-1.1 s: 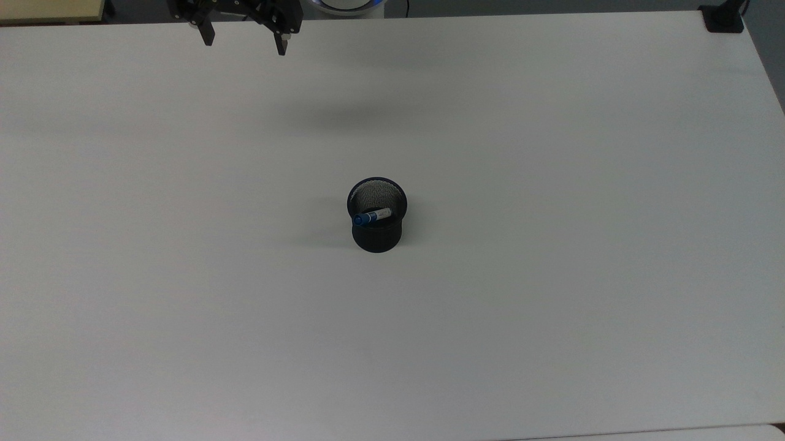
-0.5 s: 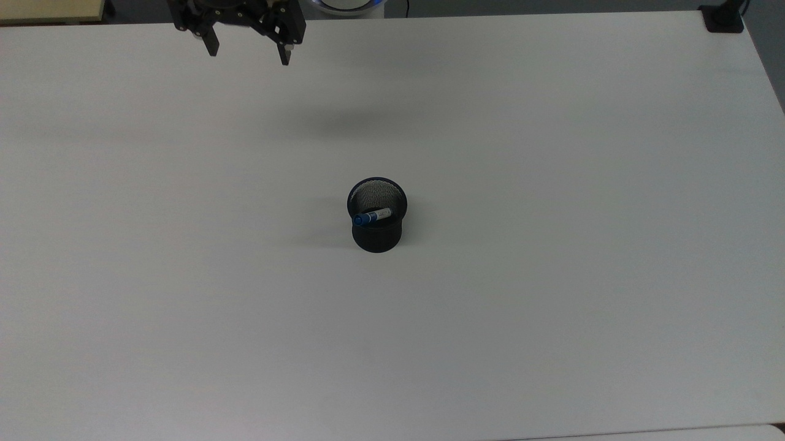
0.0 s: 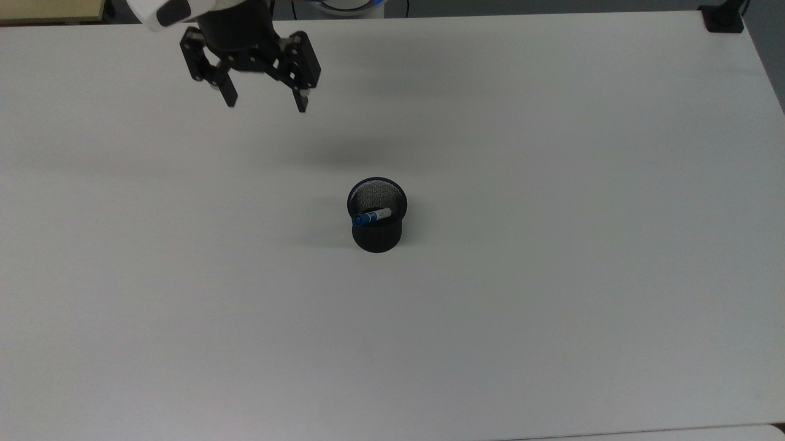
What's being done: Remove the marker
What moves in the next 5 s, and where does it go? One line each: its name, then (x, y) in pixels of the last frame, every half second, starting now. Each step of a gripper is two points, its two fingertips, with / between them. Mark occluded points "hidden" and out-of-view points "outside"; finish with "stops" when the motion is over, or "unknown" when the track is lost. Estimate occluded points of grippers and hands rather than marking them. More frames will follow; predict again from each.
blue and white marker: (373, 217) (373, 217) (373, 217) (373, 217) (372, 217) (368, 216) (362, 206) (343, 155) (340, 85) hidden hidden
gripper: (239, 105)/(303, 109) (304, 165)/(354, 169) (340, 202)/(380, 204) (342, 223)/(376, 225) (353, 229)/(367, 230) (354, 230)/(365, 230) (347, 222)/(359, 223) (324, 161)/(337, 162) (340, 87)/(352, 85) (376, 108)/(385, 105) (387, 129)/(395, 125)

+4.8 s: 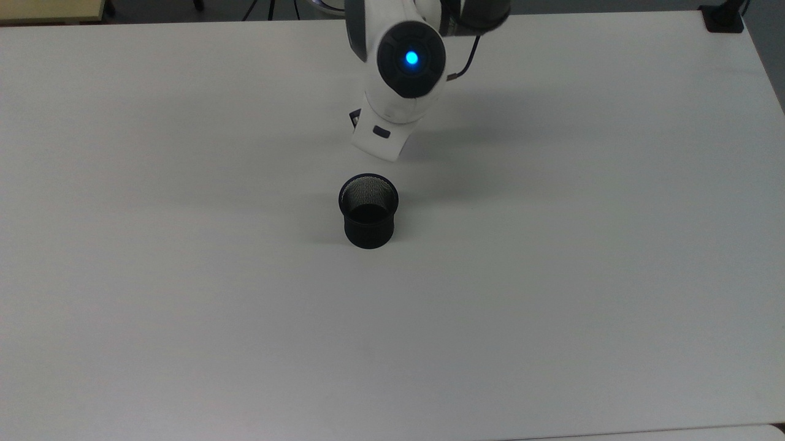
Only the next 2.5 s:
gripper: (387, 122)/(396, 119) (384, 152)/(392, 149) (378, 165)/(398, 158) (365, 167)/(414, 155) (316, 122)/(377, 116) (253, 70)/(320, 71)

